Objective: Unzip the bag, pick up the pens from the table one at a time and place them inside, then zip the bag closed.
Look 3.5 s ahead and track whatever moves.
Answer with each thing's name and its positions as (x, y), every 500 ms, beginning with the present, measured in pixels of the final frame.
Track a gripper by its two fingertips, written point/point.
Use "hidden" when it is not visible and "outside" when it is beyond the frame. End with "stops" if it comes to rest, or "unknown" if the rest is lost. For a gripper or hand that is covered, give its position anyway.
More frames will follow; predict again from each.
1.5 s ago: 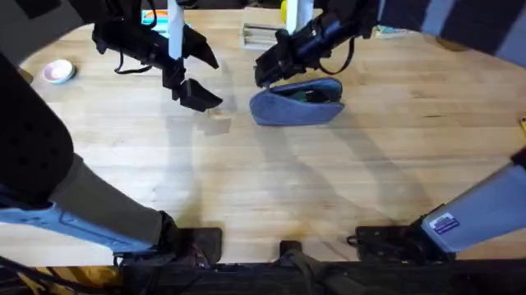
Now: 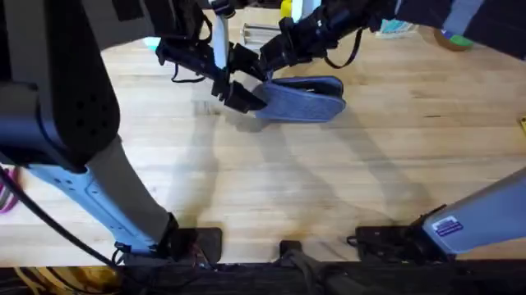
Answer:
robot's left gripper: (270, 81)/(269, 101) (270, 91)/(270, 91) (270, 91)/(270, 91) (276, 91)/(276, 92) (275, 92)/(275, 92) (270, 93)/(270, 93) (270, 93)/(270, 93) (272, 78)/(270, 107)
robot's right gripper: (264, 67)/(264, 67) (274, 70)/(274, 70) (339, 69)/(340, 69) (365, 74)/(366, 74) (363, 92)/(363, 92) (369, 60)/(402, 72) (383, 29)/(426, 48) (383, 27)/(426, 47)

